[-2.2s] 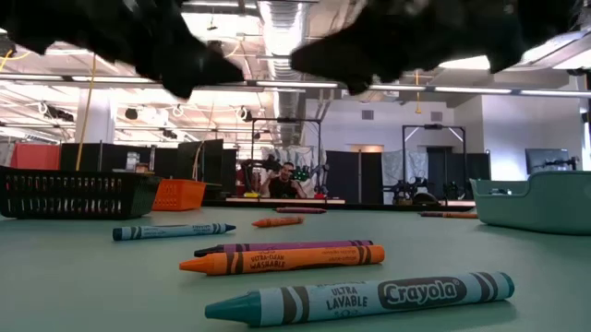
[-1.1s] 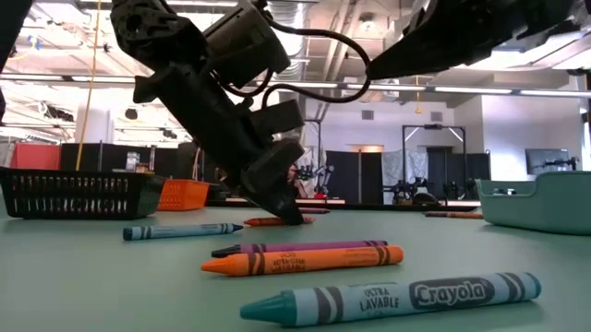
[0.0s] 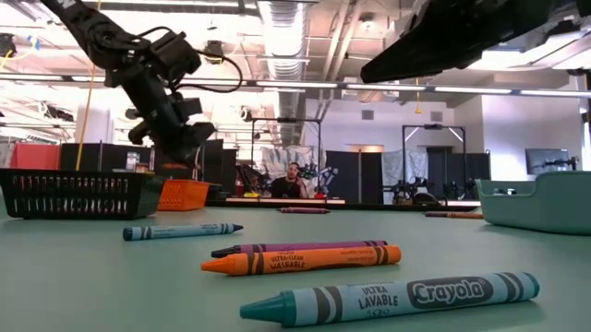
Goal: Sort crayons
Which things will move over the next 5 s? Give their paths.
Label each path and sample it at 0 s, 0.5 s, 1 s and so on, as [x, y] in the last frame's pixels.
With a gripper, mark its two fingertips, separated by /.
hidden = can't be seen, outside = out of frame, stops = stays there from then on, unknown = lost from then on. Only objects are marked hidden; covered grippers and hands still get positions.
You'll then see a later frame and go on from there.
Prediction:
orange crayon: [179, 166] [180, 178] hidden hidden hidden hidden hidden hidden hidden hidden hidden
robot's left gripper: [191, 167]/[192, 167] [177, 173]/[182, 173] [187, 168]/[193, 168] [185, 109]/[184, 99] outside outside outside outside outside outside outside
robot's right gripper: [363, 78]/[361, 80] [354, 78]/[353, 80] [355, 79]/[354, 81] [353, 77]/[352, 79] [347, 68]/[347, 71] stops

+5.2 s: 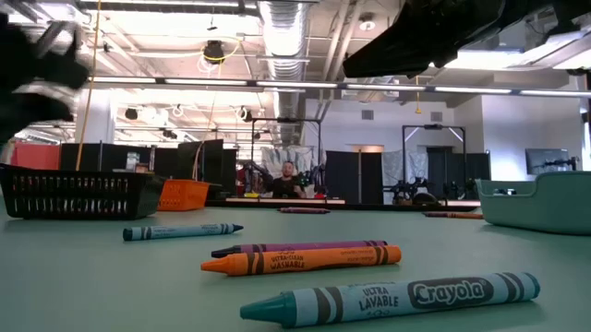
orange crayon: hidden [146, 91] [166, 117] [176, 158] hidden hidden hidden hidden hidden hidden hidden
robot's left gripper: outside [179, 57]/[179, 57] [187, 106]/[188, 106] [186, 161]/[188, 161] [174, 160]/[181, 160] [148, 126]/[150, 115] outside outside outside outside [63, 152]/[61, 152]
robot's right gripper: [345, 71]/[345, 73] [346, 69]/[345, 72] [341, 98]/[340, 100] [342, 109]/[341, 110] [344, 110]/[343, 110] [344, 109]/[343, 109] [333, 105]/[333, 106] stops

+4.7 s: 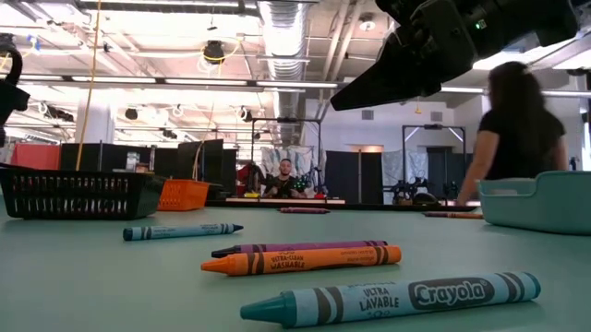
purple crayon: hidden [112, 129] [104, 157] [100, 170] hidden hidden hidden hidden hidden hidden hidden
robot's left gripper: outside [129, 118]/[128, 118] [128, 161]/[128, 161] [125, 167]/[123, 168] [175, 111]/[174, 113] [185, 47]/[181, 44] [178, 88]/[176, 86] [178, 90]/[175, 89] [177, 94]/[174, 94] stops
robot's right gripper: [334, 106]/[334, 107] [334, 106]/[334, 107] [337, 111]/[337, 112] [336, 109]/[336, 110] [335, 118]/[336, 119] [329, 150]/[330, 150] [300, 179]/[304, 180] [308, 198]/[312, 199] [315, 202]/[319, 203] [324, 208]/[327, 209] [323, 215]/[325, 214]

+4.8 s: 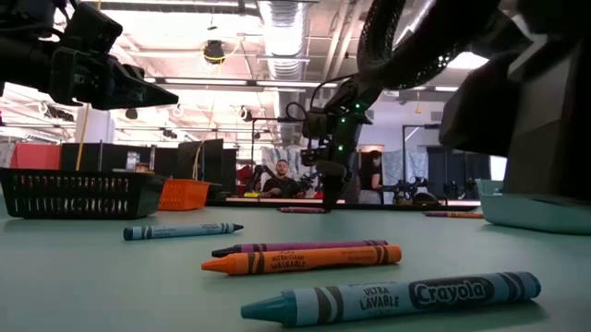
orange crayon: [308, 209] [308, 209] [308, 197] [297, 137] [267, 34] [211, 1] [170, 1] [168, 2] [170, 7] [184, 43] [185, 125]
robot's left gripper: [176, 98]/[173, 98] [176, 99]/[173, 99] [168, 124]/[165, 123] [162, 143]/[159, 141] [173, 59]/[168, 53] [168, 26]/[160, 18] [179, 16]/[170, 8] [177, 2]/outside outside [197, 43]/[197, 43] [193, 132]/[193, 132]
robot's right gripper: [323, 215]/[325, 214] [324, 215]/[324, 215] [328, 197]/[328, 197] [316, 143]/[316, 143] [278, 56]/[278, 56] [218, 15]/[218, 15] [188, 29]/[188, 29] [186, 32]/[186, 32] [187, 31]/[187, 31] [211, 62]/[212, 72] [252, 114]/[255, 121]

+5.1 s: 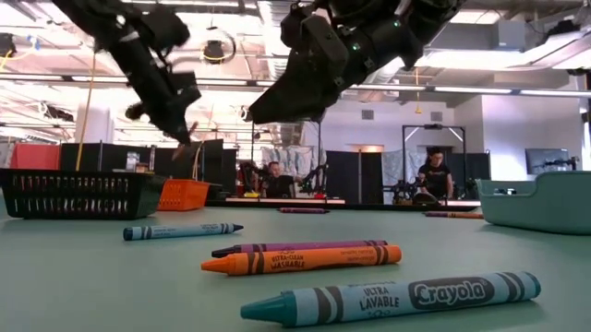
orange crayon: [185, 141] [183, 174] hidden hidden hidden hidden hidden hidden hidden hidden hidden
orange crayon: [466, 216] [466, 216] [466, 216] [466, 216] [466, 216] [466, 216] [466, 216] [466, 216] [468, 216] [455, 204] [367, 120]
robot's left gripper: [188, 143]/[188, 143] [174, 184]/[176, 184] [177, 152]/[182, 151] [207, 90]/[200, 80] [178, 84]/[160, 78] [148, 75]/[130, 66] [145, 83]/[128, 74] [145, 83]/[127, 74] [145, 82]/[127, 74] [148, 74]/[131, 65] [173, 43]/[160, 34]
robot's right gripper: [251, 112]/[254, 120] [254, 114]/[255, 121] [286, 148]/[286, 152] [405, 151]/[405, 151] [432, 190]/[434, 188] [431, 210]/[432, 209] [439, 203]/[441, 202] [476, 213]/[477, 212] [493, 226]/[493, 224] [476, 213]/[476, 213] [366, 138]/[366, 138]

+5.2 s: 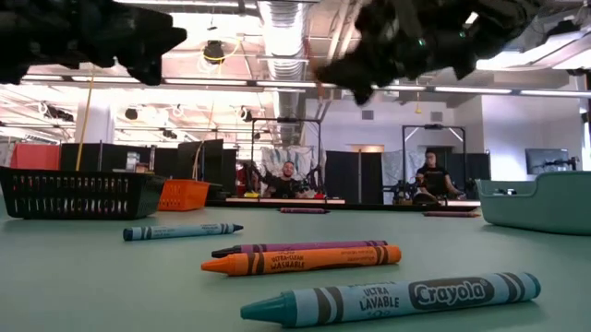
orange crayon: [314, 68] [274, 59] [234, 50] [218, 44] [218, 41] [217, 43] [218, 56] [214, 79] [194, 122] [175, 156] [178, 170]
robot's left gripper: [185, 33]/[175, 22] [231, 41]/[223, 30] [228, 44]/[216, 35] [207, 39]/[191, 27] [223, 37]/[210, 26] [226, 26]/[214, 14] [227, 29]/[221, 24] [229, 61]/[228, 60] [195, 115]/[195, 116] [179, 157]/[180, 156] [182, 174]/[182, 173]
robot's right gripper: [314, 78]/[314, 78] [231, 43]/[231, 44] [218, 56]/[218, 56] [218, 54]/[217, 54] [218, 53]/[218, 54] [217, 58]/[217, 58] [218, 62]/[218, 62] [225, 88]/[227, 94] [250, 119]/[252, 125] [245, 107]/[247, 115] [244, 102]/[245, 110]

